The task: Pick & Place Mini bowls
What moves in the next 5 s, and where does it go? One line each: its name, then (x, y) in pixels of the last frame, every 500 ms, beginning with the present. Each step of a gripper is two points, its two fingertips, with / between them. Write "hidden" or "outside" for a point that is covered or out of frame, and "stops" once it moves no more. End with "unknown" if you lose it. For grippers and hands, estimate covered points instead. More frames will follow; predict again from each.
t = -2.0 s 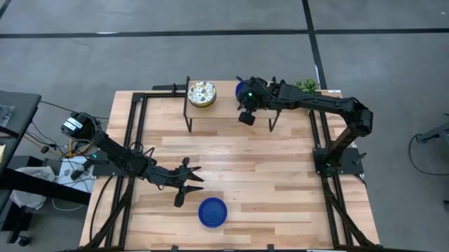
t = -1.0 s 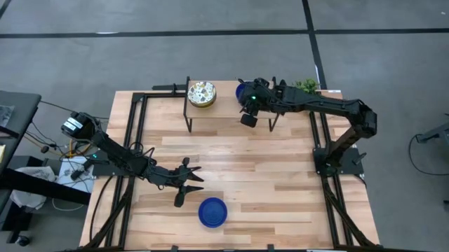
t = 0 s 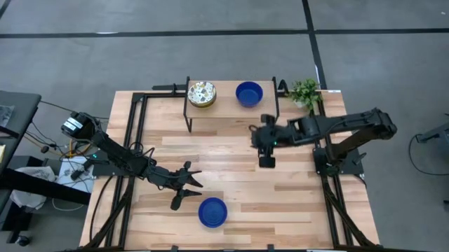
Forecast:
robot's left gripper: (203, 188)/(202, 194) (206, 191)/(205, 197) (210, 193)/(209, 199) (209, 198)/(208, 204) (209, 197)/(208, 203) (210, 195)/(209, 201) (209, 195)/(209, 201) (209, 195)/(208, 201) (209, 196)/(208, 201) (209, 197)/(209, 197) (215, 193)/(215, 193)
robot's right gripper: (251, 145)/(252, 139) (249, 172)/(249, 165) (247, 184)/(246, 178) (246, 184)/(246, 179) (241, 186)/(241, 180) stops

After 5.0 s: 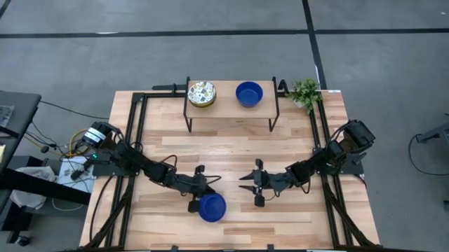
blue mini bowl: (212, 207) (220, 198) (223, 190) (222, 194) (223, 195) (224, 194) (225, 193) (226, 192) (229, 191) (236, 190) (239, 182)
robot's left gripper: (215, 193)/(215, 193) (221, 183)/(221, 183) (223, 176)/(223, 176) (222, 180)/(222, 180) (223, 180)/(223, 181) (223, 181)/(223, 181) (225, 178)/(225, 179) (225, 178)/(225, 178) (226, 175)/(226, 178) (222, 173)/(222, 179) (207, 179)/(207, 184)
robot's right gripper: (239, 186)/(240, 180) (231, 193)/(231, 187) (236, 202)/(234, 196) (239, 204)/(236, 199) (238, 202)/(235, 199) (237, 201)/(235, 199) (237, 202)/(235, 200) (236, 200)/(235, 199) (238, 203)/(238, 203) (244, 204)/(244, 204) (250, 194)/(250, 194)

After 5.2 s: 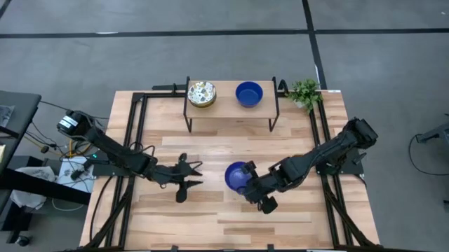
blue mini bowl: (239, 176) (247, 120) (249, 85) (246, 85) hidden hidden hidden hidden hidden hidden (249, 94)
robot's left gripper: (203, 176)/(203, 182) (210, 163)/(211, 169) (215, 167)/(216, 173) (215, 171)/(216, 177) (215, 174)/(215, 180) (215, 174)/(215, 180) (215, 174)/(215, 180) (215, 175)/(215, 181) (215, 176)/(215, 181) (215, 176)/(215, 182) (204, 184)/(203, 190)
robot's right gripper: (246, 190)/(246, 190) (244, 135)/(244, 135) (243, 97)/(243, 97) (238, 97)/(238, 97) (243, 96)/(243, 96) (245, 98)/(245, 98) (243, 100)/(245, 97) (244, 101)/(246, 98) (247, 101)/(248, 101) (257, 78)/(257, 78) (248, 95)/(248, 95)

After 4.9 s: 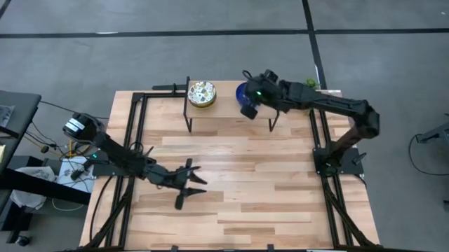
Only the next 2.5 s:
robot's left gripper: (209, 184)/(207, 190) (192, 185)/(190, 192) (195, 168)/(195, 174) (196, 159)/(194, 165) (185, 158)/(184, 163) (181, 162)/(180, 168)
robot's right gripper: (248, 90)/(248, 90) (252, 133)/(252, 133) (262, 165)/(262, 165) (264, 166)/(264, 166) (265, 164)/(265, 164) (271, 169)/(271, 169)

